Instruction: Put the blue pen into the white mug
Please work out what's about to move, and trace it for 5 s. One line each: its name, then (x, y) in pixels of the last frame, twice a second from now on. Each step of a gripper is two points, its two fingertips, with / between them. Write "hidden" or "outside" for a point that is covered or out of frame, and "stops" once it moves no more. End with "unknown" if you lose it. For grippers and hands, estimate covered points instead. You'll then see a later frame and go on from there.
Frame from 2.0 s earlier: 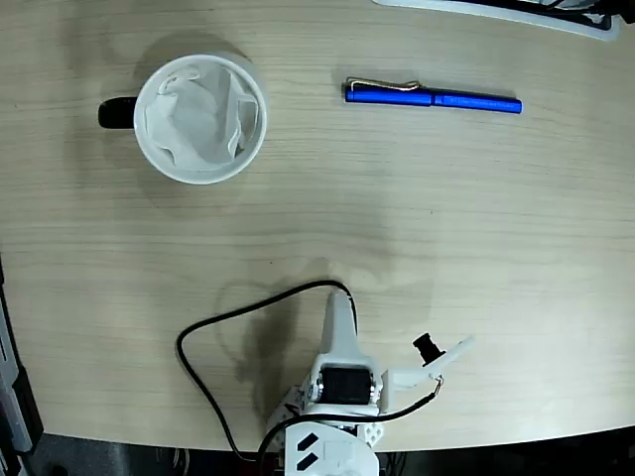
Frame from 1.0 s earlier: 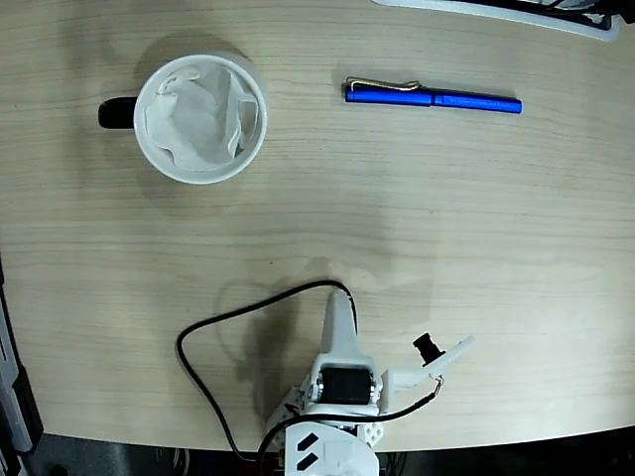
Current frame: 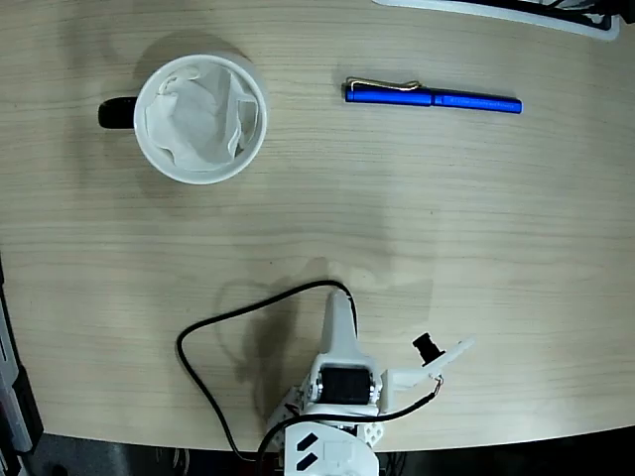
gripper: (338, 293)/(338, 293) (338, 293)/(338, 293) (346, 303)/(346, 303) (369, 290)/(369, 290) (398, 239)/(398, 239) (413, 185)/(418, 166) (418, 154)/(430, 109) (399, 140)/(409, 87) (388, 129)/(396, 78) (379, 127)/(384, 82) (382, 120)/(384, 109)

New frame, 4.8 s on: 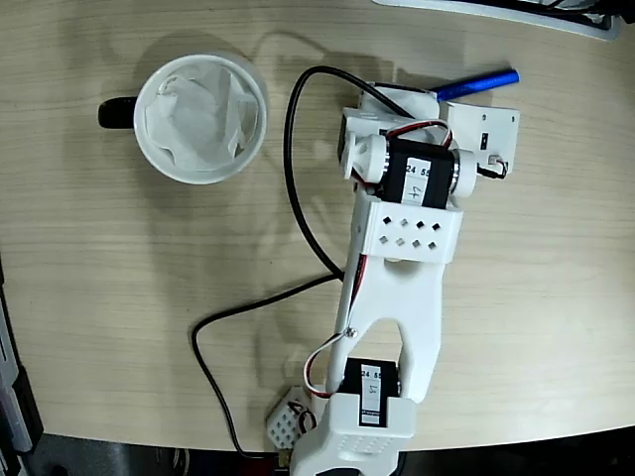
blue pen: (433, 96) (435, 125) (424, 137) (414, 149) (362, 170) (284, 195) (214, 215) (166, 211) (134, 193) (122, 189) (113, 189)
gripper: (381, 122)/(384, 102) (382, 120)/(384, 109) (384, 124)/(386, 113) (364, 142)/(365, 131) (302, 174)/(303, 163) (203, 205)/(201, 195) (138, 231)/(134, 222) (74, 237)/(70, 229) (48, 205)/(46, 196) (40, 201)/(39, 192) (32, 202)/(31, 193)

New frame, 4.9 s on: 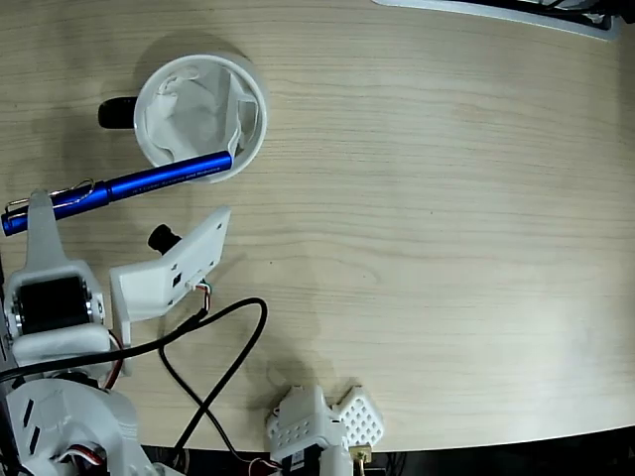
blue pen: (116, 189) (97, 188) (90, 177) (99, 156) (106, 143) (116, 144) (118, 140) (115, 132) (123, 127) (168, 134) (169, 135)
gripper: (34, 200)/(33, 191) (18, 203)/(16, 194) (4, 195)/(2, 186) (19, 168)/(18, 159) (33, 148)/(33, 139) (37, 152)/(36, 143) (37, 152)/(37, 143) (33, 155)/(33, 145) (29, 163)/(28, 155) (19, 188)/(19, 183) (132, 166)/(132, 166)

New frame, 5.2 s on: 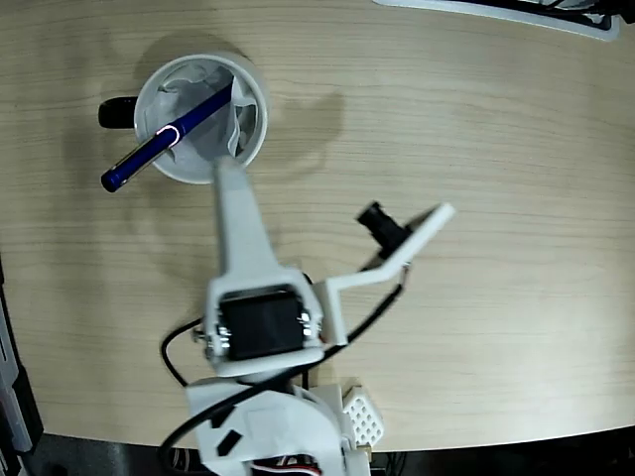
gripper: (227, 160)/(227, 160) (370, 200)/(370, 200) (369, 236)/(369, 236) (348, 255)/(348, 255) (335, 276)/(335, 276) (334, 284)/(334, 284) stops

